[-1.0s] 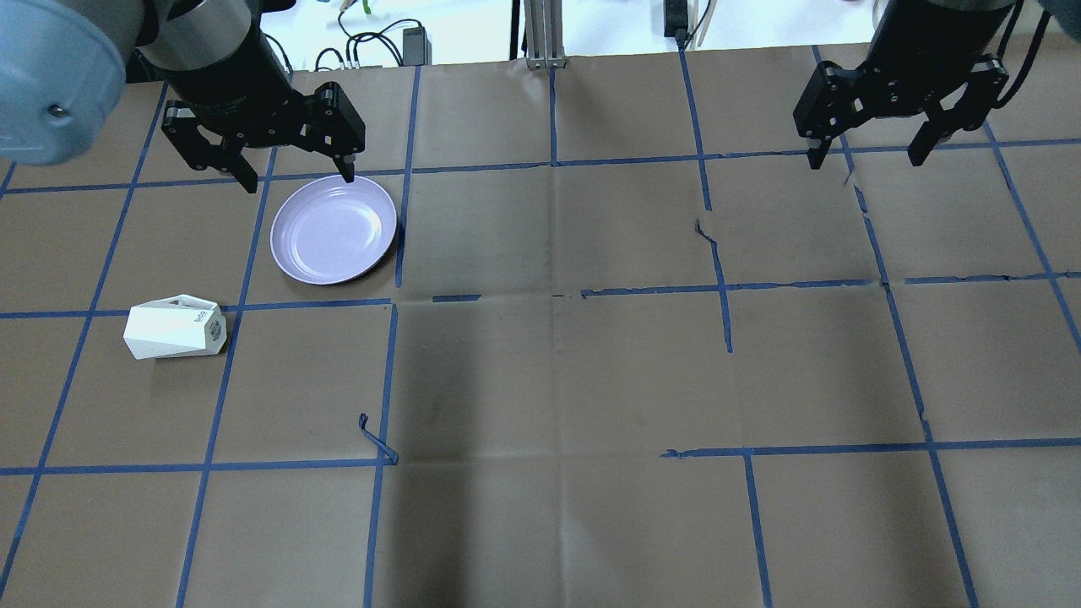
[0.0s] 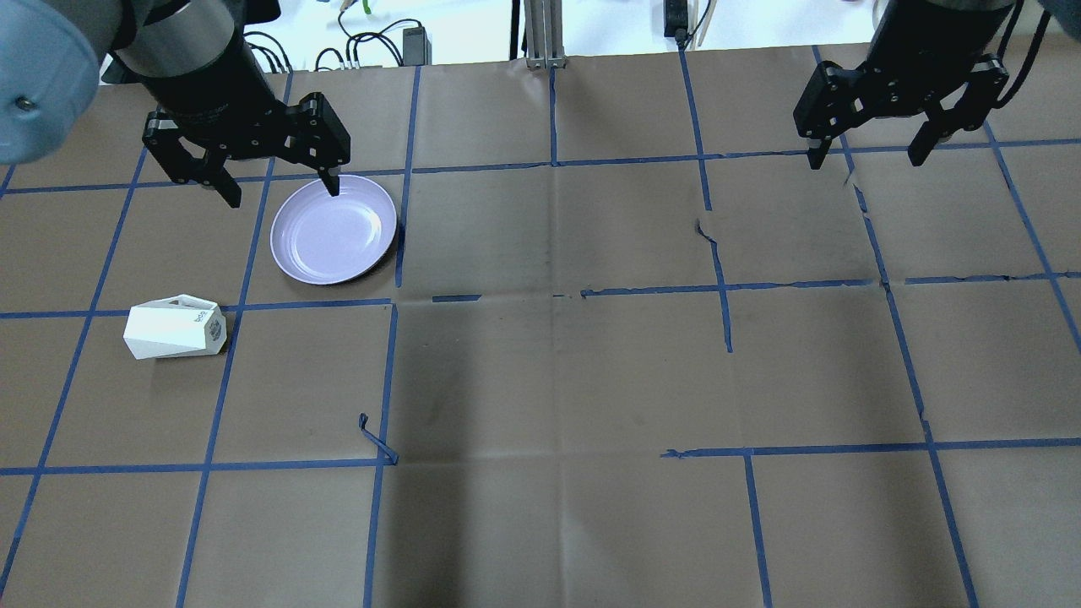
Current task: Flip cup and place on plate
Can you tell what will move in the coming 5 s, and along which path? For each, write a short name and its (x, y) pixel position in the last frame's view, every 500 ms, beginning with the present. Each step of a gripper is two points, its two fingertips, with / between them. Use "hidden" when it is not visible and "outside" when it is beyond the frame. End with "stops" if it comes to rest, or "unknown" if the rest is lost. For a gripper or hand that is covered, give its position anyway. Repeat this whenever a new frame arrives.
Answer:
white faceted cup: (174, 328) (174, 328) (174, 328) (174, 328) (174, 328) (174, 328) (174, 328) (174, 328) (174, 328) (155, 317) (130, 293)
robot's left gripper: (241, 197)/(331, 186) (119, 185)/(205, 177) outside/(17, 210) outside (8, 296)/(28, 286) (108, 326)/(92, 311) (142, 343)/(113, 324) (152, 326)/(121, 304) (155, 315)/(134, 300) (146, 308)/(145, 307) (83, 268)/(81, 267)

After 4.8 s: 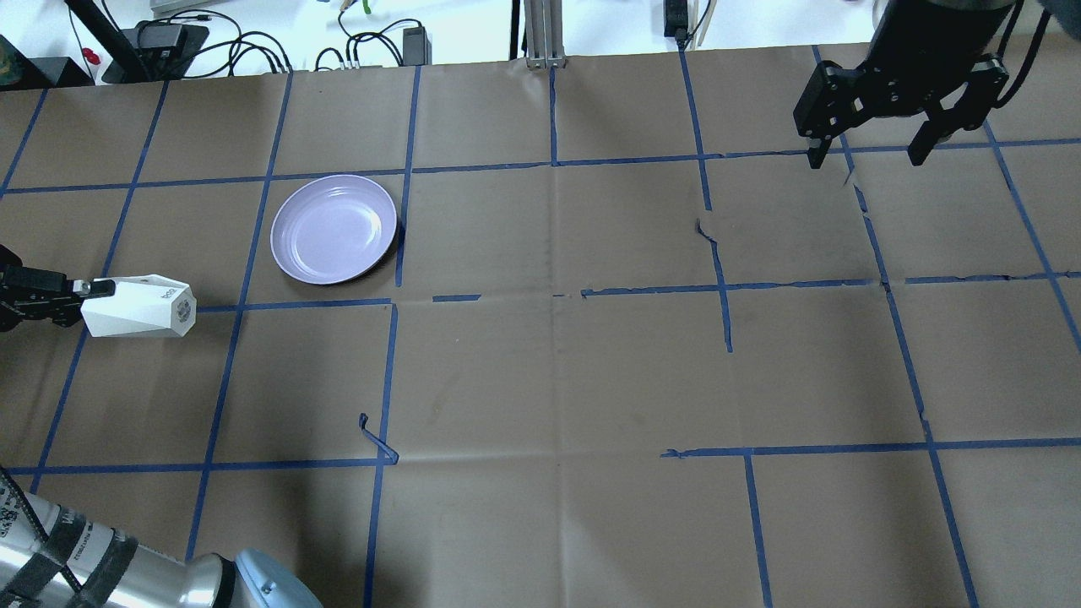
white faceted cup: (138, 307) (114, 266) (90, 224) (192, 170) (271, 168) (307, 206) (321, 225) stops
robot's left gripper: (115, 288)/(113, 286) (27, 233)/(26, 231) (72, 189)/(73, 187) (209, 134)/(212, 133) (301, 134)/(304, 133) (336, 187)/(338, 187) (340, 208)/(342, 208) (329, 209)/(354, 210) (294, 204)/(354, 207) (273, 211)/(350, 208) (265, 225)/(353, 221)

